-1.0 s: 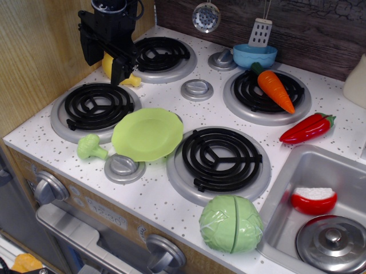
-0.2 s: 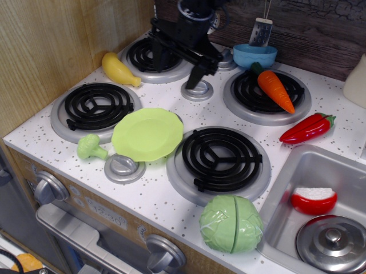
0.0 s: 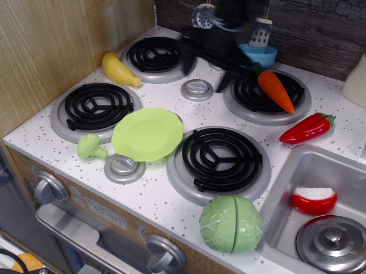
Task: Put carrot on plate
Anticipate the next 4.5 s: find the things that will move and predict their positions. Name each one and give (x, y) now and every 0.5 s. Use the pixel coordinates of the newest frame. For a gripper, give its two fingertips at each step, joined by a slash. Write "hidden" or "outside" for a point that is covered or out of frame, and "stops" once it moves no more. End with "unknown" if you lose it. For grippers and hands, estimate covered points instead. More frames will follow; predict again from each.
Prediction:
orange toy carrot: (274, 89) (274, 89) (274, 89) (270, 89) (267, 89) (251, 88) (200, 86) (174, 103) (158, 124) (154, 128)
light green plate: (148, 134) (148, 134) (148, 134) (148, 134) (148, 134) (148, 134) (148, 134) (148, 134) (138, 139) (140, 139)
black gripper: (186, 74)/(219, 91) (221, 73)/(254, 85) (236, 68)/(269, 78) (242, 78)/(278, 87) (245, 84)/(281, 90) (239, 83)/(265, 90) (192, 79)/(212, 90) (165, 95)/(187, 104) (146, 115)/(169, 122) (140, 119)/(168, 126)

